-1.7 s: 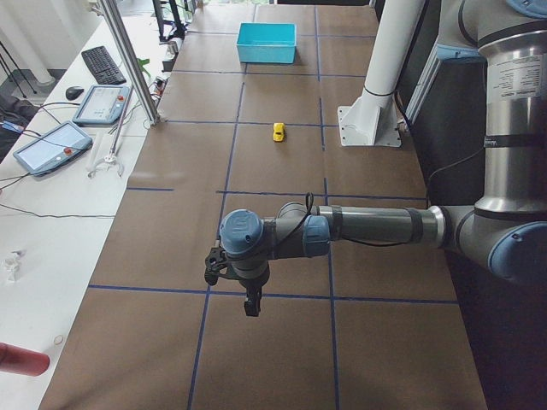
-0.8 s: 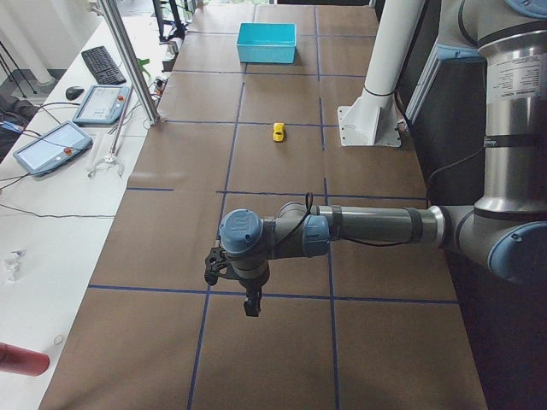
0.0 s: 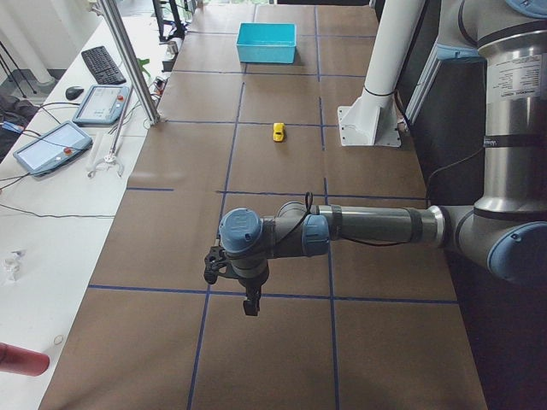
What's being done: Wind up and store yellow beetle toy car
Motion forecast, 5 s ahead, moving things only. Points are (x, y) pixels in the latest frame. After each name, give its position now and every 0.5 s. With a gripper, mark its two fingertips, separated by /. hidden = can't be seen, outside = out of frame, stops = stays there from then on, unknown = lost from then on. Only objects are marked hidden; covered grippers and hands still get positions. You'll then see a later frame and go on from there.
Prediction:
robot's left gripper: (257, 309)/(261, 277) (243, 287)/(251, 258) (224, 212)/(239, 191) (227, 155)/(247, 144) (253, 129)/(276, 127) (264, 120)/(285, 123) (263, 118)/(283, 121) (267, 119)/(287, 120) (265, 121)/(285, 122) (271, 124)/(290, 124) (269, 126)/(288, 127)

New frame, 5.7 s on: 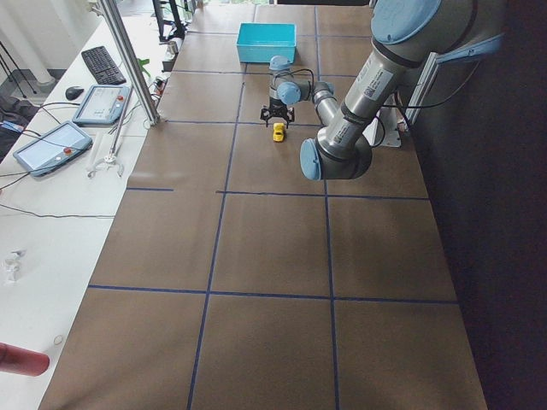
yellow beetle toy car: (279, 132) (278, 132) (278, 132) (278, 132) (277, 131) (274, 128) (272, 127) (272, 129) (272, 130) (271, 135) (271, 141)
robot's left gripper: (269, 126)/(287, 127) (269, 126)/(286, 127) (271, 127)/(285, 128) (272, 128)/(284, 129) (272, 127)/(283, 128) (270, 124)/(280, 125) (268, 122)/(278, 123) (268, 122)/(278, 124) (268, 125)/(278, 126) (268, 130)/(278, 131) (267, 136)/(278, 137)

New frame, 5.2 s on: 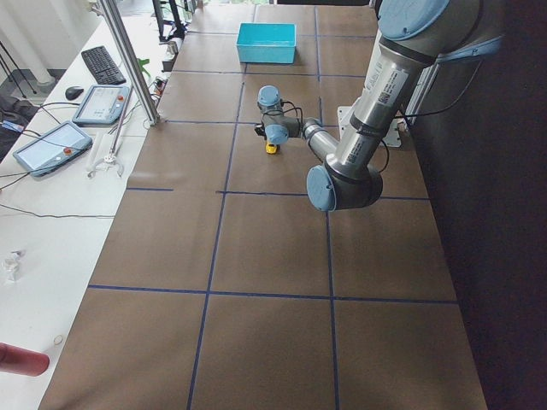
yellow beetle toy car: (271, 143) (269, 153) (270, 140) (270, 127) (271, 112) (270, 91) (270, 70) stops
robot's left gripper: (267, 139)/(277, 140) (265, 148)/(276, 149) (266, 156)/(277, 158) (258, 156)/(278, 158) (253, 155)/(273, 157) (245, 156)/(267, 152) (253, 165)/(274, 155) (245, 183)/(266, 169) (240, 225)/(257, 205) (240, 271)/(250, 245) (254, 301)/(261, 271)
robot's right gripper: outside outside outside outside outside outside outside outside outside (257, 8)/(249, 0) (260, 24)/(248, 18)

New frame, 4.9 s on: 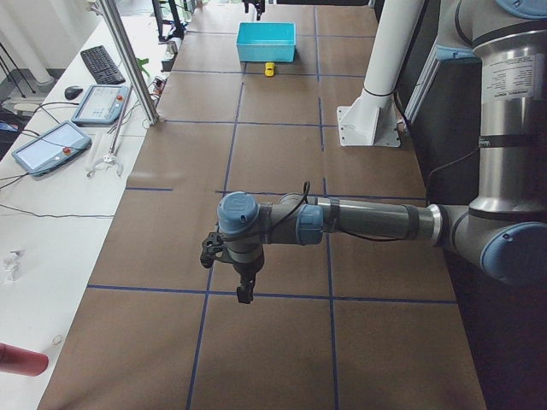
yellow beetle toy car: (270, 69) (270, 69) (270, 69) (270, 69) (270, 69) (270, 69) (270, 67) (271, 62) (271, 56) (278, 37) (276, 37)
robot's left gripper: (250, 298)/(258, 268) (255, 299)/(262, 269) (257, 297)/(264, 266) (259, 298)/(266, 267) (262, 300)/(268, 269) stops
robot's right gripper: (258, 20)/(247, 14) (264, 30)/(249, 24) (272, 46)/(256, 43) (278, 61)/(262, 59) (280, 63)/(264, 62) (280, 65)/(264, 65) (278, 66)/(262, 65) (272, 67)/(265, 67) (274, 54)/(267, 54) (282, 36)/(274, 35) (280, 33)/(273, 33)

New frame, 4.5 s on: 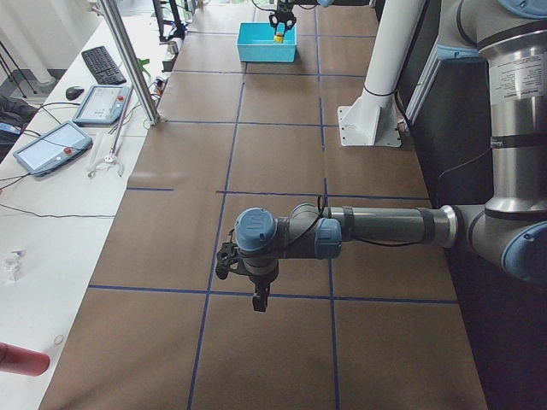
yellow beetle toy car: (279, 36) (276, 37) (274, 39) (272, 40) (269, 43) stops
robot's right gripper: (282, 36)/(275, 35) (280, 33)/(273, 33) (278, 36)/(271, 36) (274, 37)/(268, 38) (271, 39)/(264, 39) (273, 35)/(259, 35) (275, 20)/(260, 18) (279, 4)/outside outside stops

